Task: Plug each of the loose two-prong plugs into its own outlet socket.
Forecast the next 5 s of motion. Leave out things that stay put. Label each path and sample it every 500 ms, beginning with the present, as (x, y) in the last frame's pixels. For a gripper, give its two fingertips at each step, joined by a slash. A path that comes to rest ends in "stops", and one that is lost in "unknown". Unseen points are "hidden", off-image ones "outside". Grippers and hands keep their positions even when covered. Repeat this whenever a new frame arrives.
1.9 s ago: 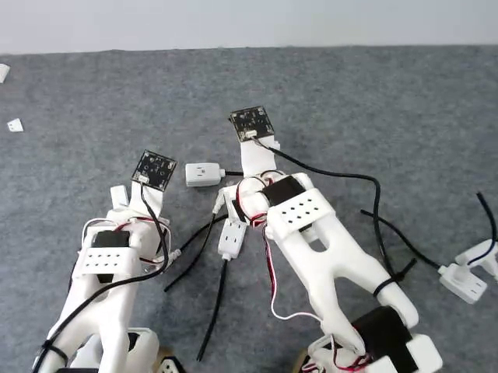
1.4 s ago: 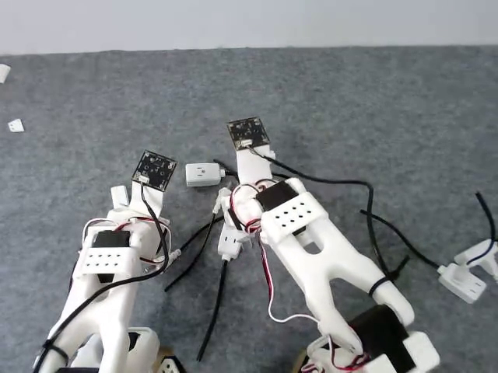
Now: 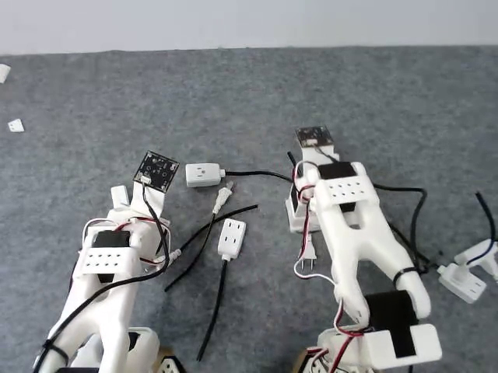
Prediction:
white two-prong plug with black cord: (308, 249) (308, 249) (308, 249) (308, 249) (308, 249) (304, 241) (300, 231) hidden hidden hidden hidden
left gripper: (140, 246)/(154, 250) (140, 246)/(154, 250) (140, 246)/(154, 250) (140, 246)/(154, 250) (140, 246)/(154, 250) (141, 246)/(155, 250) (141, 246)/(155, 250) (146, 242)/(159, 249) (153, 248)/(165, 255) stops
right gripper: (302, 232)/(315, 231) (300, 240)/(318, 237) (301, 237)/(317, 235) (302, 235)/(315, 234) (302, 236)/(312, 234) (300, 230)/(308, 228) (296, 222)/(304, 220) (256, 223)/(264, 219) (226, 233)/(233, 229) (219, 229)/(227, 225) (230, 223)/(238, 220)

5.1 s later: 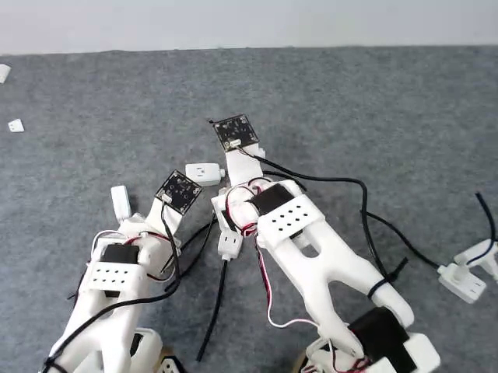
white two-prong plug with black cord: hidden hidden hidden hidden hidden hidden hidden (280, 249) (296, 249) (306, 249) (306, 249)
right gripper: (233, 222)/(241, 219) (236, 225)/(244, 221) (236, 223)/(244, 221) (231, 227)/(239, 224) (224, 238)/(232, 233) (225, 239)/(232, 235) (240, 231)/(248, 227) (272, 237)/(281, 234) (288, 236)/(299, 233) (297, 236)/(310, 234) (295, 239)/(312, 235)

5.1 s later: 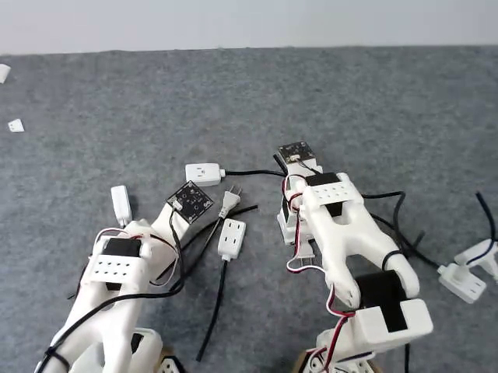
left gripper: (159, 253)/(169, 263) (159, 253)/(169, 263) (159, 253)/(169, 263) (156, 248)/(167, 256) (160, 246)/(171, 255) (162, 248)/(172, 257) (158, 252)/(169, 261) (151, 247)/(163, 255) stops
right gripper: (294, 239)/(313, 235) (300, 237)/(315, 235) (306, 235)/(314, 234) (298, 218)/(307, 216) (218, 242)/(226, 236) (217, 237)/(225, 232) (220, 234)/(228, 229) (234, 222)/(242, 219) (238, 222)/(246, 219) (234, 225)/(242, 222) (226, 228)/(234, 225)

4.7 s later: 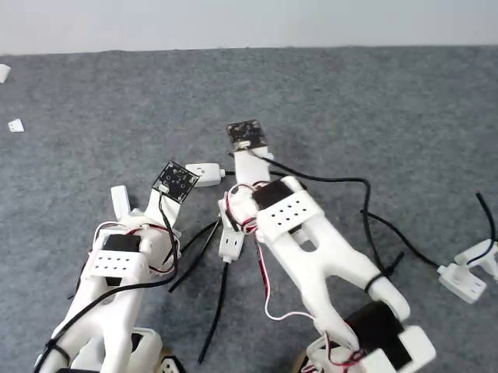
white outlet socket with black cord: (232, 241) (226, 243) (218, 239) (210, 235) (210, 235) (239, 220) hidden hidden hidden (433, 257) (433, 257)
white two-prong plug with black cord: (230, 202) (228, 203) (223, 200) (217, 197) stops
white two-prong plug with black cord: (165, 262) (164, 262) (160, 257) (155, 253) stops
left gripper: (151, 247)/(163, 255) (149, 247)/(161, 254) (130, 242)/(143, 247) (111, 237)/(125, 239) (111, 237)/(125, 239) (112, 237)/(127, 239) (111, 225)/(126, 227) (113, 221)/(127, 224) (112, 221)/(127, 224) (110, 222)/(125, 224) (108, 222)/(123, 224)
right gripper: (233, 225)/(241, 223) (221, 229)/(230, 226) (213, 234)/(221, 230) (205, 239)/(213, 235) (199, 239)/(208, 235) (232, 219)/(240, 216) (331, 214)/(340, 214) (409, 240)/(418, 243) (367, 227)/(382, 227) (321, 209)/(340, 206) (311, 202)/(329, 197)

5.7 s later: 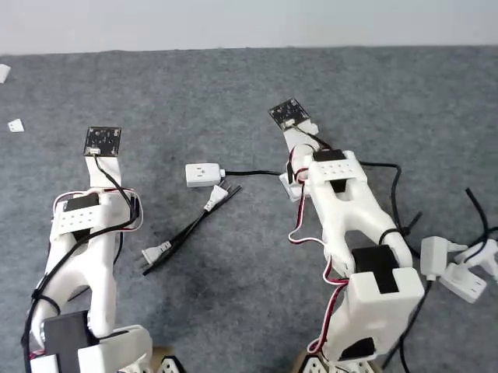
white outlet socket with black cord: (204, 175) (204, 175) (204, 175) (204, 175) (204, 175) (210, 174) (236, 189) (256, 207) (256, 207) (256, 207) (252, 209)
right gripper: (296, 192)/(314, 183) (296, 193)/(311, 185) (296, 193)/(309, 186) (297, 194)/(306, 188) (297, 195)/(304, 191) (302, 197)/(308, 193) (308, 227)/(318, 219) (301, 250)/(317, 237) (292, 250)/(308, 239) (305, 279)/(318, 270) (307, 284)/(315, 278)

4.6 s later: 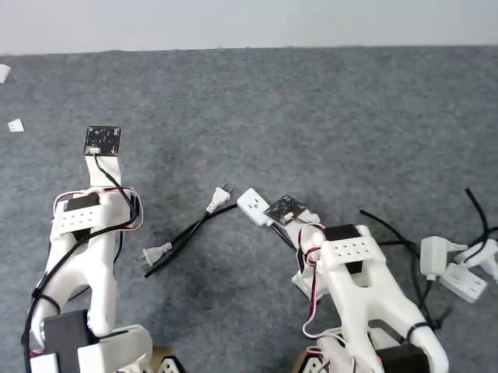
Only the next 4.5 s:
white outlet socket with black cord: (256, 207) (251, 210) (240, 215) (248, 239) (272, 259) (268, 266) (265, 274) (264, 277) (260, 279) (260, 275)
right gripper: (307, 284)/(321, 276) (307, 284)/(314, 279) (316, 252)/(322, 247) (293, 231)/(300, 225) (223, 213)/(235, 200) (245, 230)/(257, 217) (267, 248)/(279, 235) (274, 279)/(285, 265) (266, 298)/(274, 284) (266, 293)/(274, 279)

